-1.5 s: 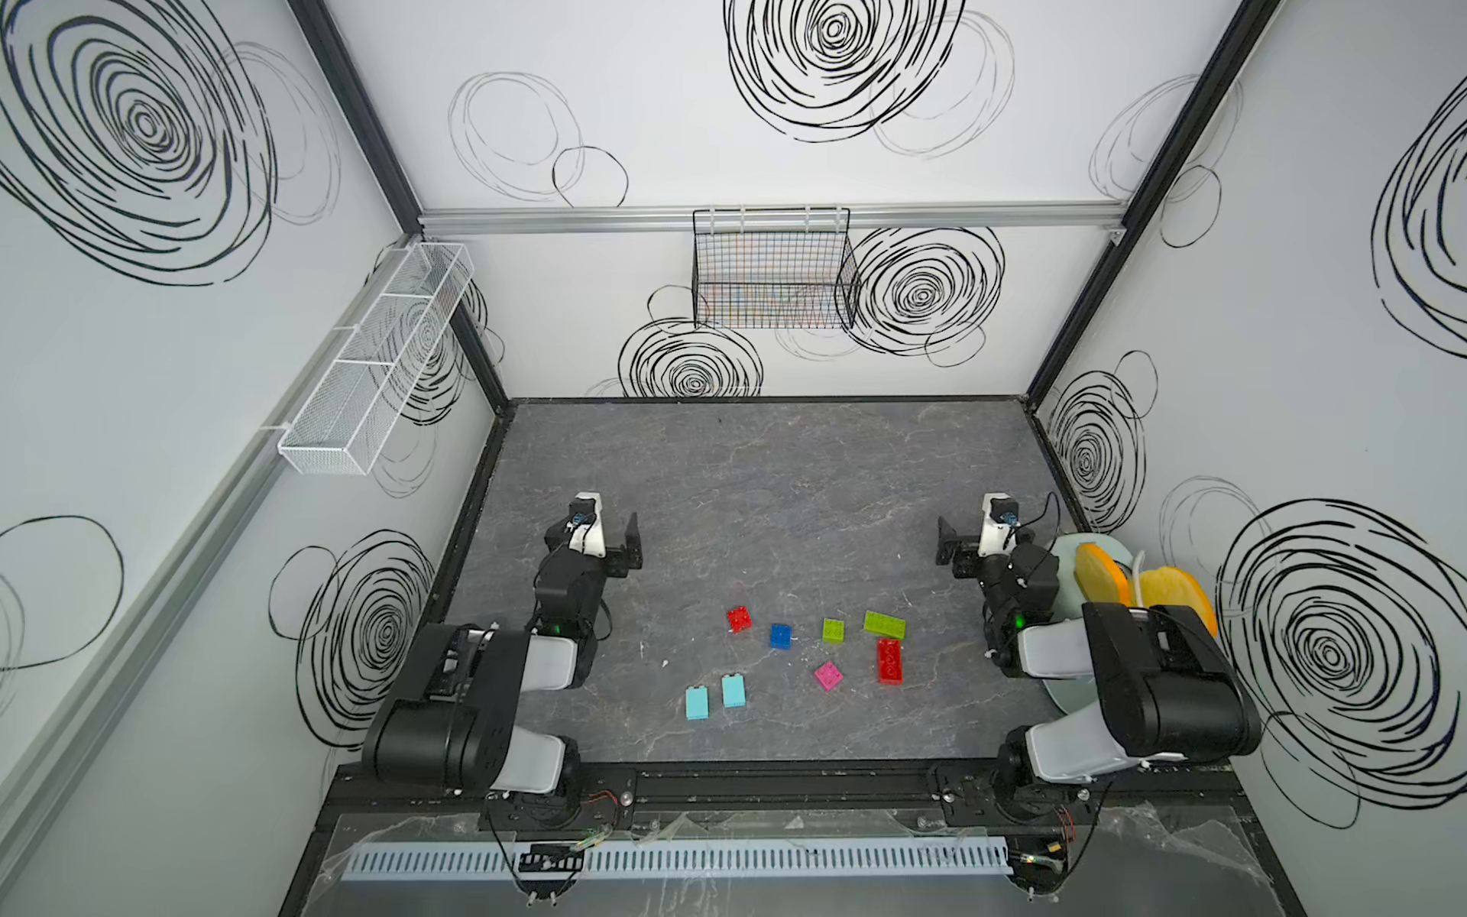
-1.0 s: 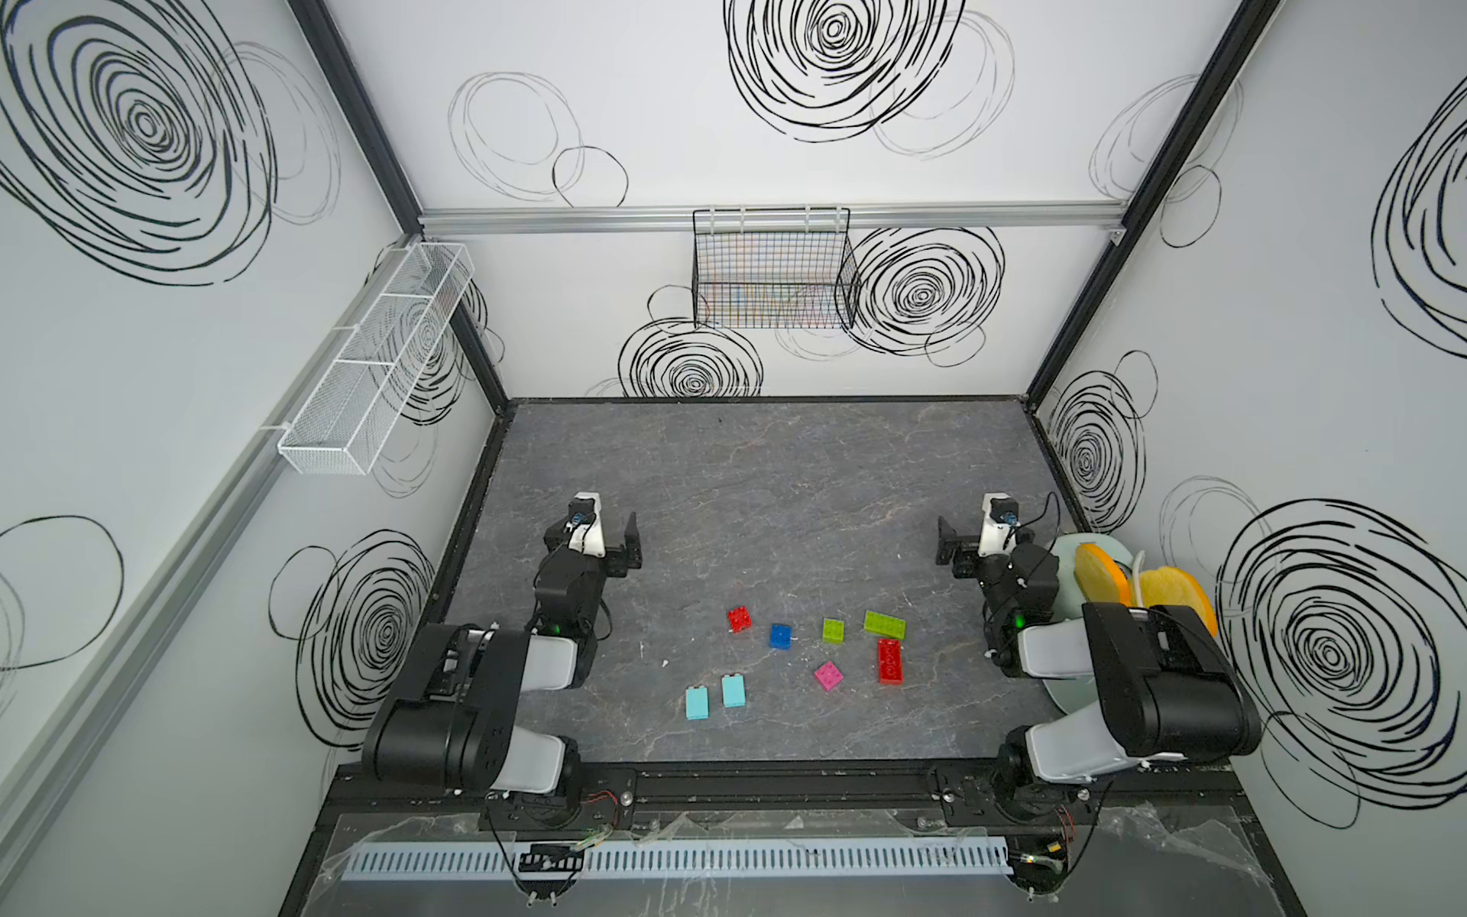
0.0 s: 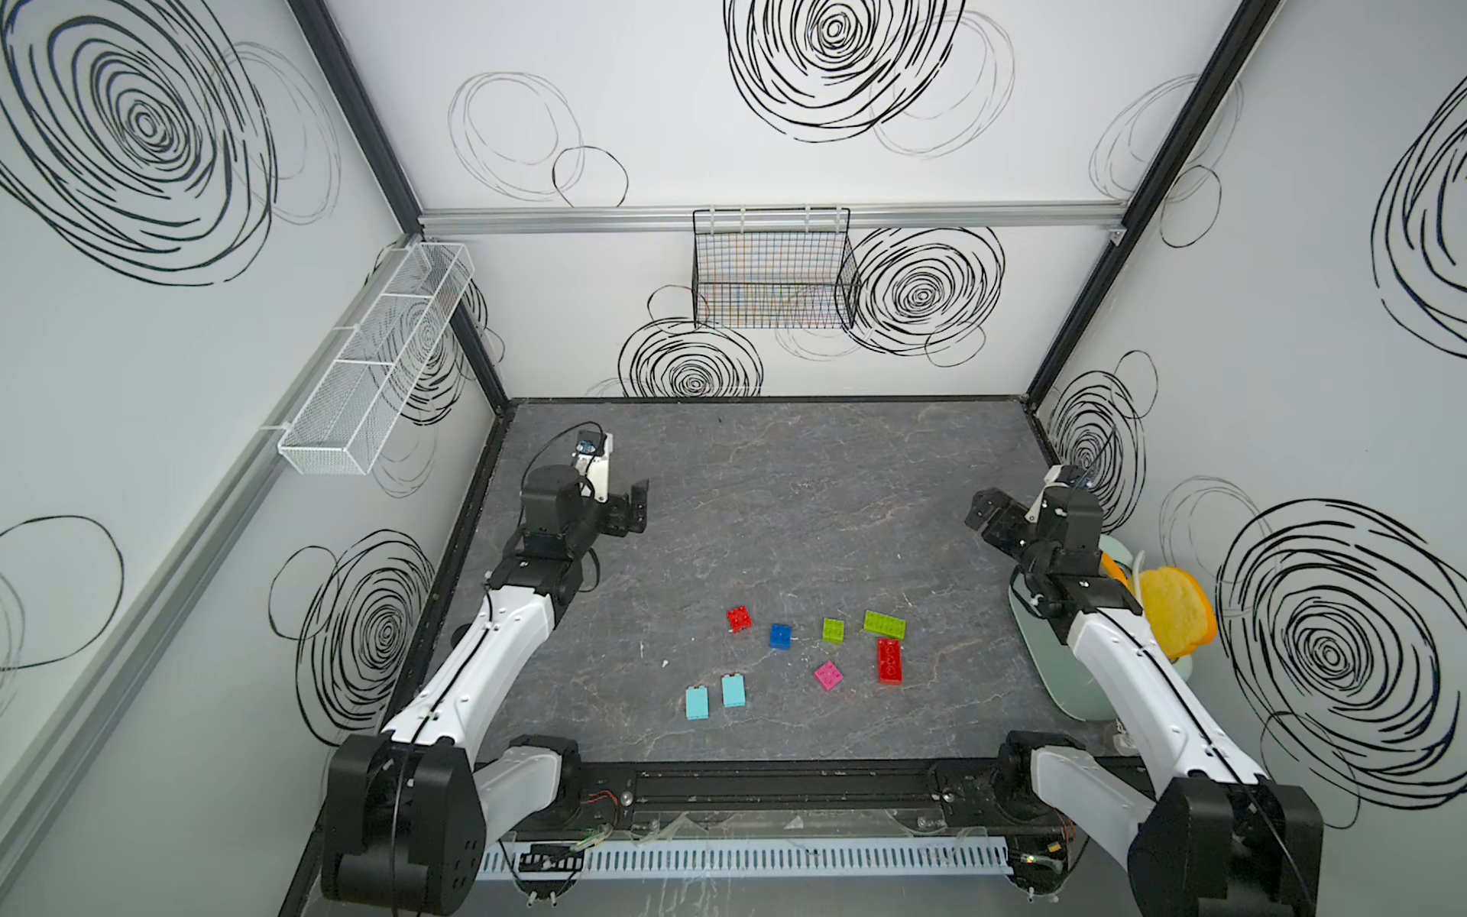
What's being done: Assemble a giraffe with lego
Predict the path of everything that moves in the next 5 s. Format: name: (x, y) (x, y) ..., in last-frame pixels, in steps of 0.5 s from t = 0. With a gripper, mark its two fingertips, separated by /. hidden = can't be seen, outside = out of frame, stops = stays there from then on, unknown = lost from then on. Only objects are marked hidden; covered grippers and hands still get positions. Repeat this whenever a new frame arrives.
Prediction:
long red lego brick: (889, 663) (889, 663) (889, 663) (889, 663) (889, 663) hidden (816, 548) (786, 571) (782, 587) stops
robot's left gripper: (590, 471)/(646, 481) (602, 493)/(654, 505) (606, 494)/(657, 506) (608, 494)/(658, 507) (608, 495)/(659, 508) (608, 496)/(658, 509) (605, 493)/(656, 509) (609, 495)/(660, 512) (611, 495)/(662, 514) (636, 489)/(683, 522) (709, 565)/(713, 628)
robot's right gripper: (976, 496)/(1025, 526) (870, 594)/(915, 604) (867, 651)/(908, 655) (875, 666)/(913, 670) (882, 664)/(900, 665) (868, 621)/(886, 620) (816, 568)/(829, 557) (793, 580)/(795, 563) (787, 601)/(791, 573) (785, 591)/(798, 534) (860, 546)/(908, 506)

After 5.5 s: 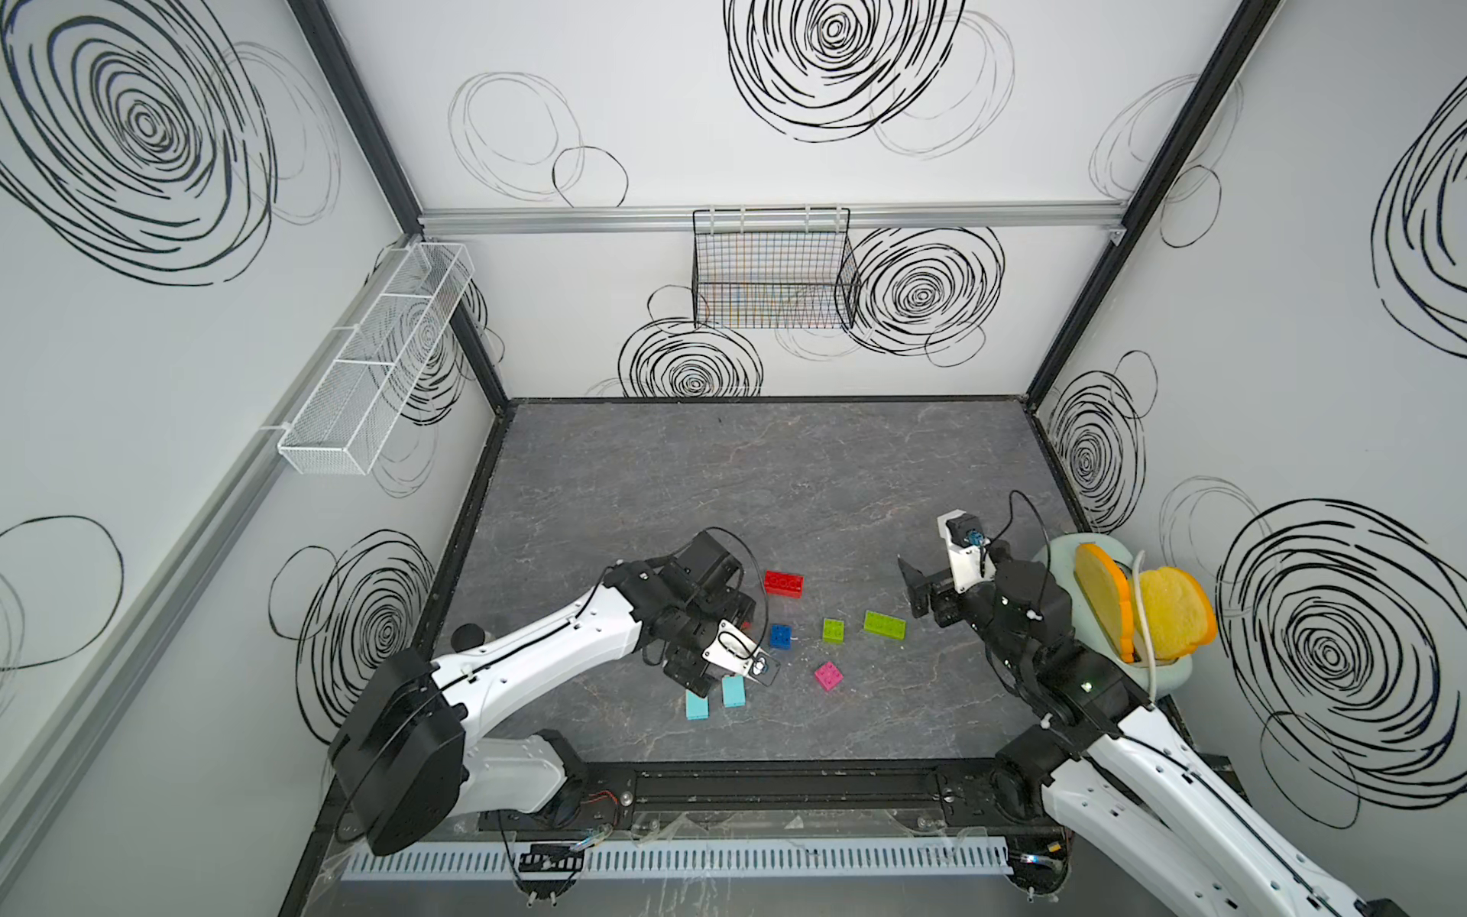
light blue lego brick: (733, 690) (733, 690) (733, 690) (744, 683) (754, 675) (766, 640) (778, 598) (791, 556) stops
robot's left gripper: (752, 622)/(721, 678) (760, 656)/(723, 693) (761, 662)/(722, 694) (788, 647)/(753, 681) (773, 647)/(750, 676) (762, 654)/(751, 669) (772, 621)/(764, 639) (789, 542)/(791, 562) stops
robot's right gripper: (901, 560)/(961, 537) (927, 553)/(992, 538) (924, 554)/(988, 538) (924, 553)/(988, 537) (923, 554)/(986, 537) (922, 554)/(986, 537) (921, 541)/(985, 526) (878, 497)/(926, 502) (804, 524)/(829, 534) (786, 536)/(806, 542) (786, 545)/(795, 548)

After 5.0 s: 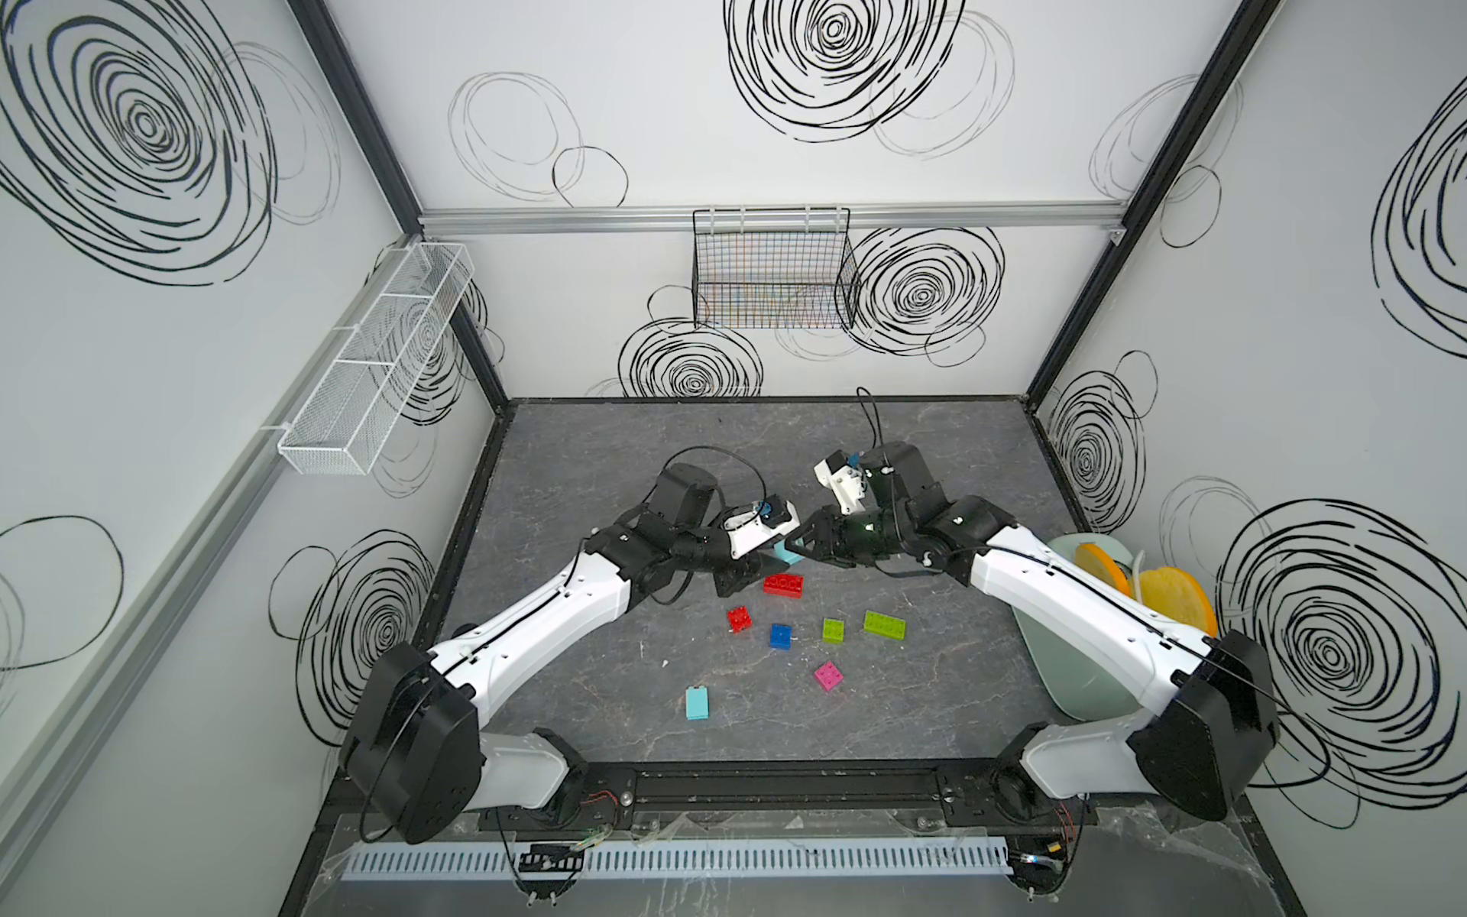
light blue lego brick: (786, 550) (799, 562) (814, 582) hidden hidden hidden hidden hidden hidden hidden (800, 585)
robot's left gripper: (780, 546)/(786, 566) (749, 516)/(770, 572) (691, 523)/(724, 570) (691, 517)/(727, 559) (691, 515)/(729, 556) (692, 514)/(730, 556) (693, 515)/(731, 556) (694, 515)/(731, 557) (694, 515)/(731, 556) (696, 516)/(730, 564) (726, 594)/(716, 661)
robot's right gripper: (786, 545)/(795, 548) (801, 548)/(808, 550) (811, 575)/(819, 578) (787, 553)/(794, 556) (795, 567)/(803, 569) (800, 573)/(808, 575) (799, 576)/(807, 578) (800, 578)/(808, 581) (800, 579)/(808, 581) (785, 564)/(816, 570) (852, 529)/(903, 545)

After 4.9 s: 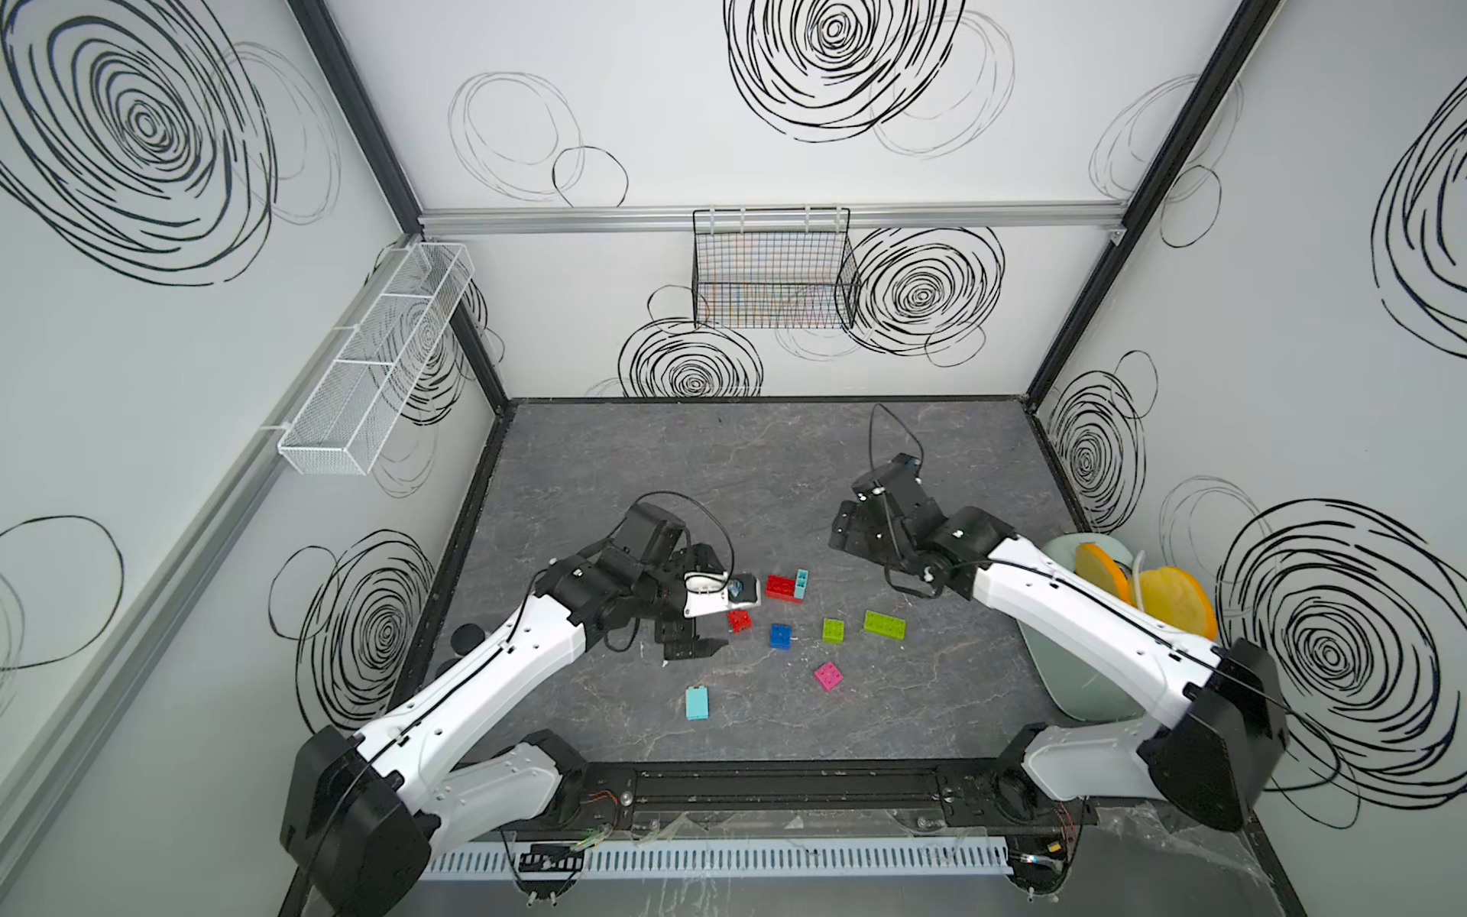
light blue lego brick: (697, 704) (697, 704) (699, 703) (706, 699) (707, 696) (708, 693) hidden (795, 552) (791, 544) stops
robot's left gripper: (725, 574)/(727, 640) (720, 637)/(687, 693) (727, 662)/(688, 712) (740, 662)/(701, 712) (722, 670)/(695, 705) (710, 678)/(699, 693) (742, 643)/(733, 662) (789, 564)/(790, 585) (787, 536)/(792, 555) stops
robot's right gripper: (835, 525)/(882, 540) (904, 521)/(961, 535) (926, 529)/(983, 544) (927, 533)/(984, 547) (925, 537)/(981, 551) (924, 542)/(980, 556) (901, 545)/(948, 557) (835, 509)/(863, 521) (794, 525)/(812, 532) (779, 526)/(790, 528) (782, 528)/(790, 530)

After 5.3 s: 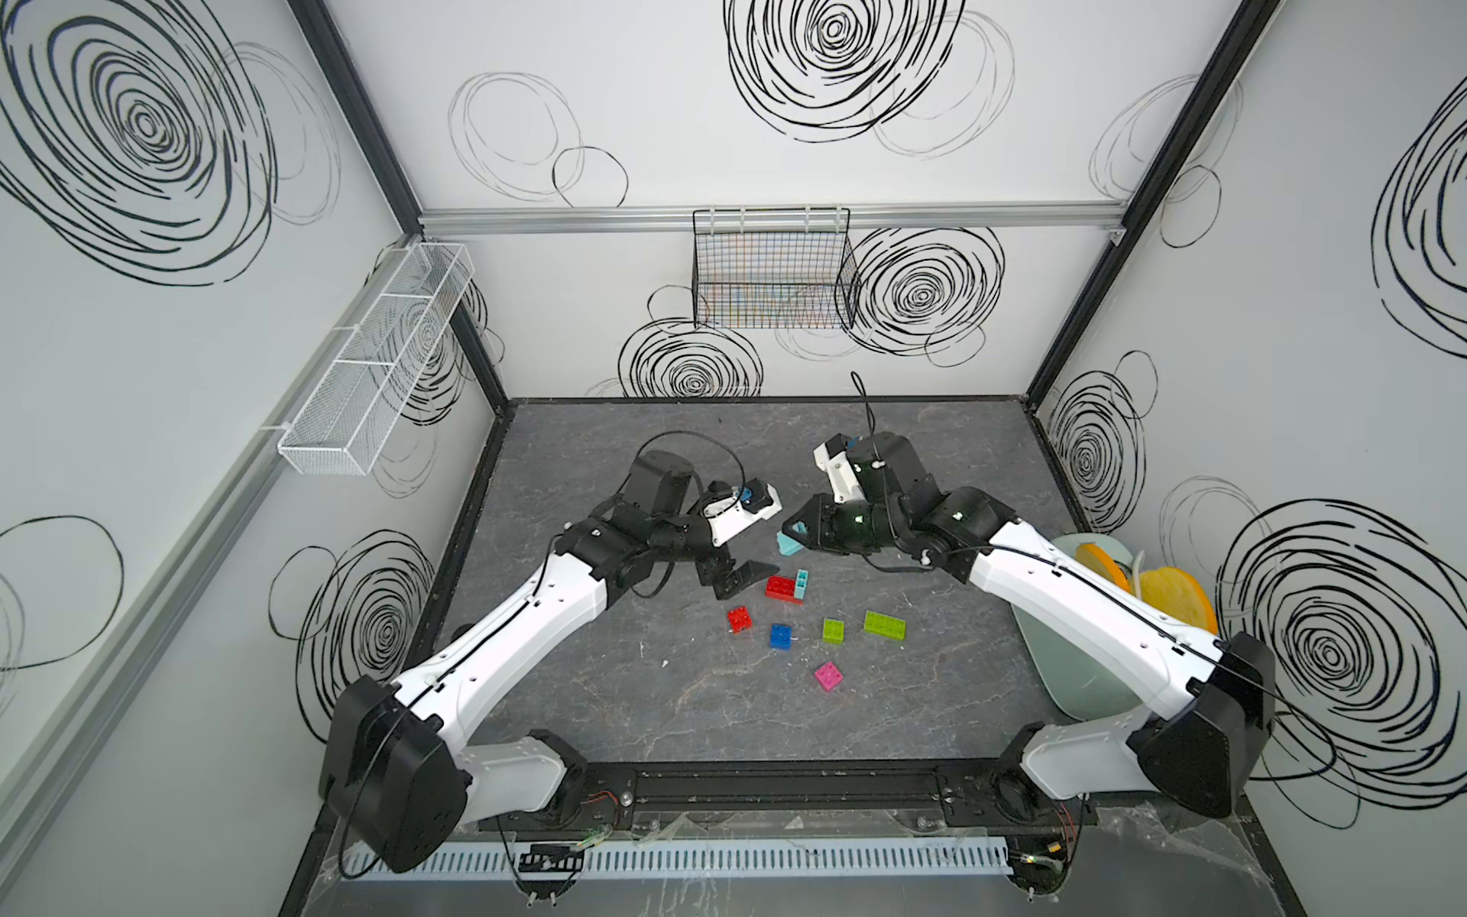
robot's left gripper: (757, 512)/(776, 570) (659, 488)/(701, 529) stops
robot's right gripper: (784, 529)/(791, 531) (769, 553)/(778, 555) (766, 567)/(774, 570) stops

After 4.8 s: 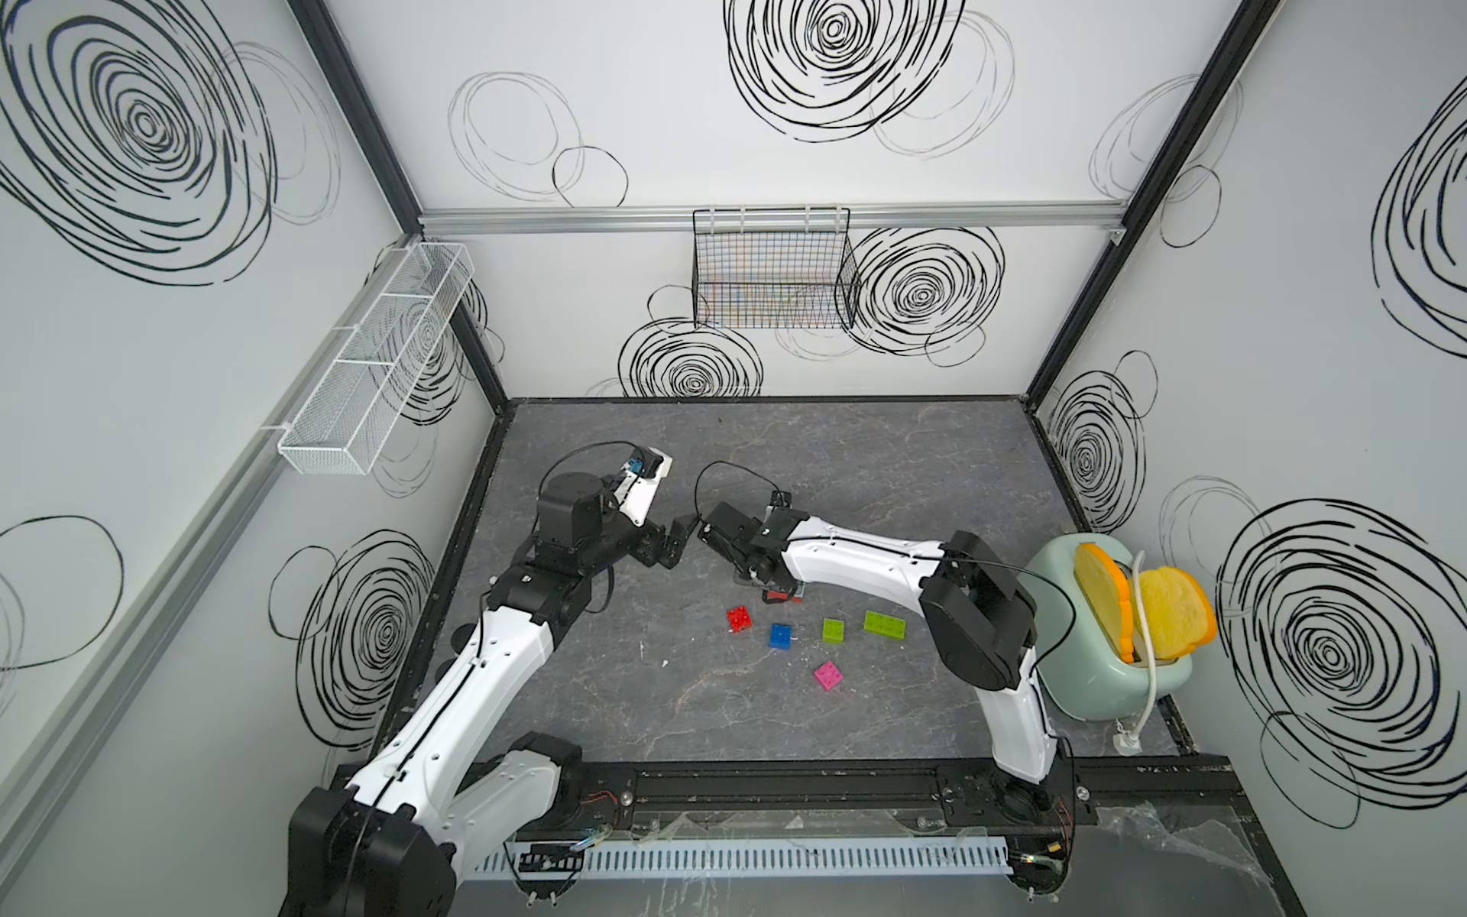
long red lego brick: (782, 594) (779, 594) (779, 591) (787, 572) (818, 469) (818, 456) (813, 458) (809, 460) (804, 467) (789, 481) (789, 504)
light blue lego brick: hidden hidden hidden hidden (846, 476) (843, 466) (839, 468) (834, 470) (828, 476) (805, 491) (795, 516)
light blue lego brick: hidden hidden hidden (782, 555) (830, 458) (839, 445) (834, 447) (832, 448) (827, 452) (811, 469) (809, 497)
robot's left gripper: (653, 484)/(700, 517) (650, 484)/(698, 515) (644, 483)/(693, 513) (623, 467)/(674, 493) (673, 440)/(710, 480) (753, 450)/(764, 515) (799, 450)/(804, 512) (813, 456)/(818, 496) (815, 463)/(817, 484) (781, 469)/(786, 488) (793, 523)/(797, 541)
robot's right gripper: (768, 570)/(777, 572) (763, 571)/(772, 573) (757, 571)/(765, 572) (771, 563)/(780, 565) (833, 442)/(838, 447) (835, 428)/(836, 435) (830, 430)/(830, 437) (826, 430)/(826, 437) (829, 423)/(829, 449) (907, 434)/(921, 455) (933, 531)/(989, 529)

